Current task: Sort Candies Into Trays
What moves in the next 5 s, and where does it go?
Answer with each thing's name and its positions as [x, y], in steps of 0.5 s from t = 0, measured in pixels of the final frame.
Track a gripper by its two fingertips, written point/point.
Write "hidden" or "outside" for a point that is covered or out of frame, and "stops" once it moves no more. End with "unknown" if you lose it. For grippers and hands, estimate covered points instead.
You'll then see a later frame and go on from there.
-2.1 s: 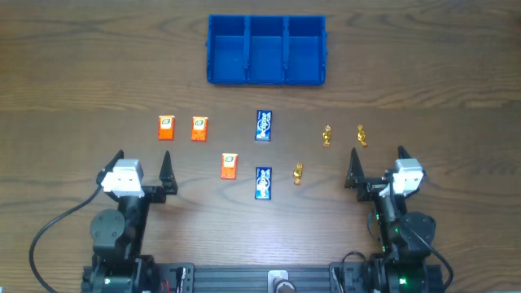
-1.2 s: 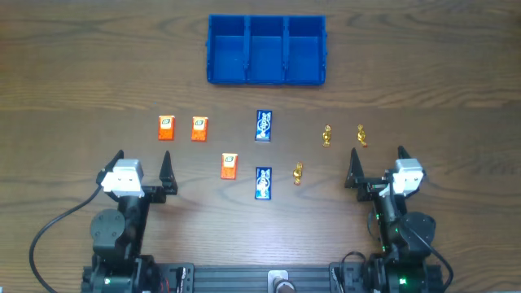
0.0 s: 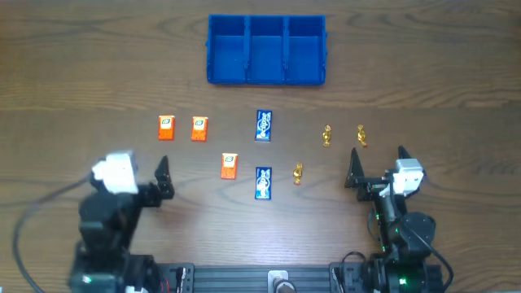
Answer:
orange Tic Tac box: [166, 128] [166, 128] [166, 129] [166, 128] [165, 119] [163, 109] hidden hidden hidden hidden [229, 61]
robot's left gripper: [123, 156]/[166, 156] [141, 121]/[180, 122] [149, 124]/[184, 125] [152, 126]/[181, 126] [156, 126]/[175, 126] [159, 122]/[171, 122] [182, 19]/[197, 19] [229, 37]/[241, 37] [223, 35]/[236, 35] [211, 33]/[241, 33] [174, 52]/[212, 50]

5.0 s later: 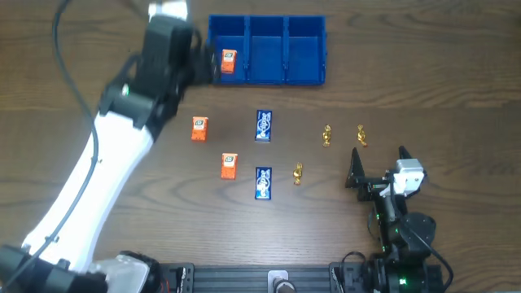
orange Tic Tac box: [199, 129] [199, 129] [199, 129] [199, 129] [199, 129] [200, 129] [199, 42] hidden hidden [237, 66] [237, 66]
robot's left gripper: [174, 52]/[212, 50] [186, 115]/[215, 116] [188, 123]/[216, 123] [184, 128]/[211, 128] [189, 127]/[208, 127] [194, 127]/[206, 127] [192, 37]/[207, 37] [213, 31]/[227, 31] [217, 38]/[236, 39] [206, 36]/[237, 36] [213, 140]/[246, 140]

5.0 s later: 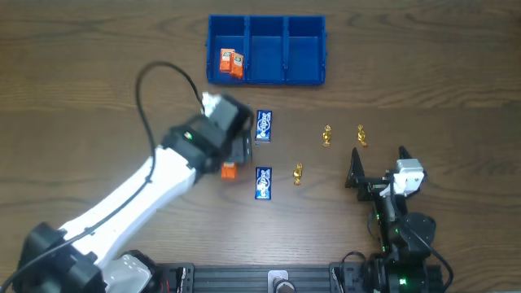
orange Tic Tac box: [230, 166] [230, 166] hidden hidden hidden hidden hidden hidden hidden [222, 67] [221, 68]
robot's left gripper: [213, 140]/[246, 140] [217, 160]/[246, 160] [218, 166]/[245, 167] [222, 167]/[241, 167] [227, 165]/[239, 165] [192, 84]/[207, 82] [205, 24]/[220, 23] [221, 44]/[234, 44] [220, 44]/[233, 44] [197, 39]/[230, 38] [80, 48]/[138, 43]

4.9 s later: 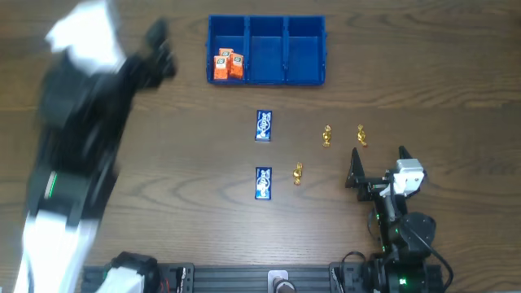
robot's left gripper: [108, 22]/[163, 17] [85, 127]/[137, 127] [120, 145]/[163, 147] [123, 150]/[165, 151] stops
robot's right gripper: [356, 150]/[399, 148] [356, 150]/[399, 148] [356, 150]/[399, 148] [356, 150]/[399, 148] [355, 149]/[398, 145] [346, 125]/[392, 112] [274, 137]/[313, 125] [244, 184]/[282, 177] [245, 189]/[282, 186] [250, 186]/[280, 185] [255, 185]/[276, 185]

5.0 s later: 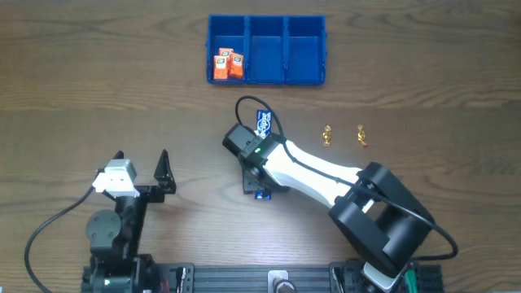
blue Eclipse mint tin: [263, 183] [262, 183] [260, 181] hidden hidden hidden hidden hidden [266, 61] [266, 61] hidden
robot's right gripper: [255, 185]/[276, 185] [258, 185]/[271, 185] [255, 173]/[265, 173] [262, 30]/[275, 30] [265, 36]/[275, 35] [264, 44]/[275, 43] [255, 46]/[284, 45] [247, 65]/[286, 63] [253, 120]/[284, 120] [253, 127]/[279, 128] [260, 127]/[270, 127]

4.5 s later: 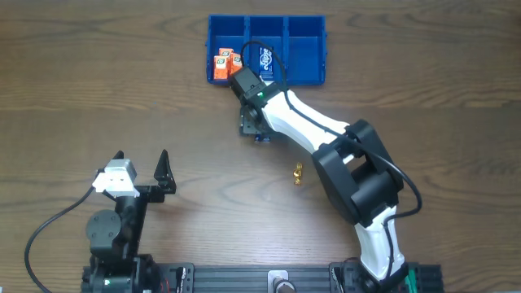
blue Eclipse mint tin: [264, 125] hidden hidden hidden hidden hidden [261, 55] stops
robot's right gripper: [253, 127]/[279, 128] [260, 127]/[270, 127] [245, 94]/[258, 94] [262, 17]/[275, 17] [261, 39]/[272, 39] [251, 47]/[288, 46] [271, 112]/[311, 110] [286, 174]/[322, 176] [281, 172]/[311, 173] [289, 173]/[305, 174] [294, 173]/[300, 173]

